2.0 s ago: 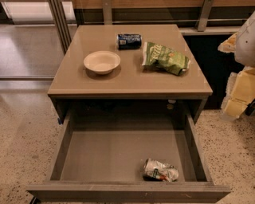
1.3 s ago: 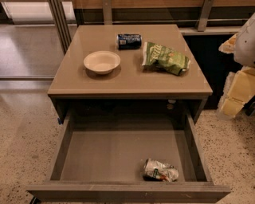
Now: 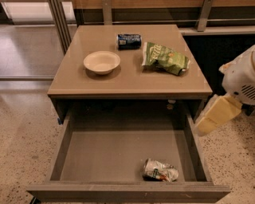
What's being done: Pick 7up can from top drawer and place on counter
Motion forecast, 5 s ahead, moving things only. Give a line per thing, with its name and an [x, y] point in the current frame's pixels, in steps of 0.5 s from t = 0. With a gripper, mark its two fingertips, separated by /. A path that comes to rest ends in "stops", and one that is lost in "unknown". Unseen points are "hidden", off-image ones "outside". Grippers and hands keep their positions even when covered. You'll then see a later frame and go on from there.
robot gripper with yellow fingers: [199, 133]/[220, 69] [180, 150]/[205, 88] [172, 159]/[195, 100] [169, 162]/[195, 103] [158, 169]/[188, 114] [146, 170]/[176, 117] [143, 173]/[175, 121] [141, 173]/[170, 122] [141, 173]/[166, 123] [142, 173]/[164, 123] [144, 173]/[165, 124]

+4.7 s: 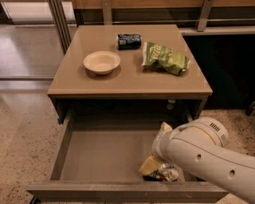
crushed silver 7up can: [161, 171] [161, 171] [161, 171] [161, 171] [161, 171] [161, 178] [163, 179] [165, 178] [165, 177] [163, 176] [154, 158]
grey drawer: [129, 151] [129, 151] [129, 151] [129, 151] [129, 152] [129, 158] [129, 160] stops
robot gripper with yellow fingers: [142, 173]/[163, 124] [145, 174]/[165, 124] [147, 175]/[167, 125] [149, 177]/[169, 128] [149, 180]/[169, 135] [148, 188]/[169, 143] [150, 185]/[163, 154] [152, 180]/[157, 162] [152, 179]/[157, 162] [149, 178]/[155, 161] [140, 164]/[146, 145]

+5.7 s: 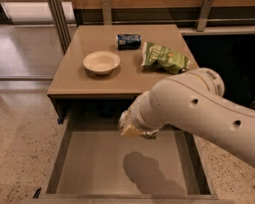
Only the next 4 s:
crushed silver 7up can: [138, 126] [134, 110] [135, 108] [144, 93] [153, 78] [151, 66] [151, 61] stops
robot gripper with yellow fingers: [124, 135]/[128, 114] [118, 121]/[123, 96] [120, 119]/[125, 93] [130, 102]/[135, 78] [140, 86]/[146, 63] [139, 74]/[145, 51] [139, 69]/[145, 46] [139, 68]/[145, 45] [138, 67]/[145, 45]

